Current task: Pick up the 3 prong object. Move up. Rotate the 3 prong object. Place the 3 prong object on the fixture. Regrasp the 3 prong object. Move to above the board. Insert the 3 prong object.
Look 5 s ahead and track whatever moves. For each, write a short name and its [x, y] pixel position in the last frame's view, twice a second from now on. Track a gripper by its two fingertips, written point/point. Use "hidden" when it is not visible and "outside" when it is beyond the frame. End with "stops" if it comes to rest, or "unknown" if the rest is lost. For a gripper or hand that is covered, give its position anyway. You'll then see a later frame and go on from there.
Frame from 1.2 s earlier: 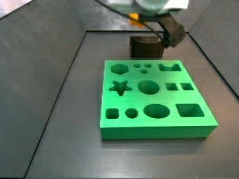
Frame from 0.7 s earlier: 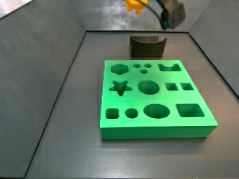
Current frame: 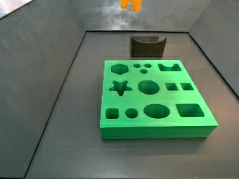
orange three-prong object: [131, 0] [129, 0] [126, 0] [131, 1] [141, 7] [141, 17] [142, 26] [149, 32] [150, 38] [149, 44] [147, 48]
gripper: outside outside outside outside [153, 0]/outside [150, 15]/[135, 10] [149, 21]/[137, 16] [158, 29]/[146, 24] [158, 36]/[147, 31] [159, 42]/[147, 36] [153, 46]/[142, 40]

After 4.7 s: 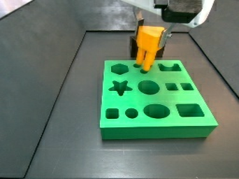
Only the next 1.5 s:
orange three-prong object: [149, 46] [146, 49] [145, 55] [143, 63]
gripper: [156, 44]/[144, 39] [153, 47]/[141, 41] [151, 54]/[140, 48] [149, 62]/[138, 57]

